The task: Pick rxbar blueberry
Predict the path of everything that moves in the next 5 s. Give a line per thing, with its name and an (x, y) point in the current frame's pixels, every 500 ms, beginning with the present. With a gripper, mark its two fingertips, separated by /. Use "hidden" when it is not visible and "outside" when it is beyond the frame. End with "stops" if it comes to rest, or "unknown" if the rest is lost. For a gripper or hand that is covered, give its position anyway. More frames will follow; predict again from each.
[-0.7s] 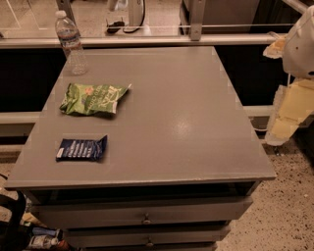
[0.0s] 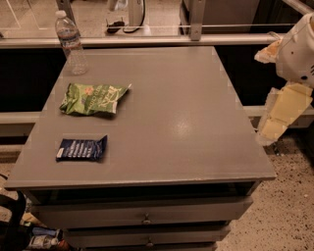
robot gripper: (261, 143)/(255, 58) (219, 150)/(219, 69) (176, 158)/(183, 80) (138, 164)/(150, 89) (125, 165)/(137, 90) (115, 166)/(127, 92) (100, 169)/(112, 97) (88, 175)/(103, 106) (77, 184)/(93, 115) (69, 187)/(87, 121) (64, 179)/(82, 125)

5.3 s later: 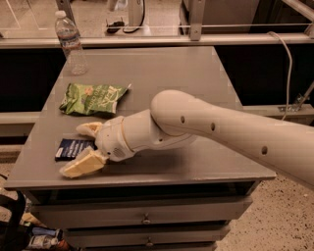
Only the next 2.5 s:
blue RXBAR snack bar: (81, 150) (80, 149) (80, 148) (77, 136) (77, 122) (79, 116)
robot gripper: (61, 172)/(77, 129) (64, 156)/(70, 136) (63, 155)/(68, 135) (60, 145)/(63, 122) (60, 134)/(61, 109) (62, 129)/(62, 103)

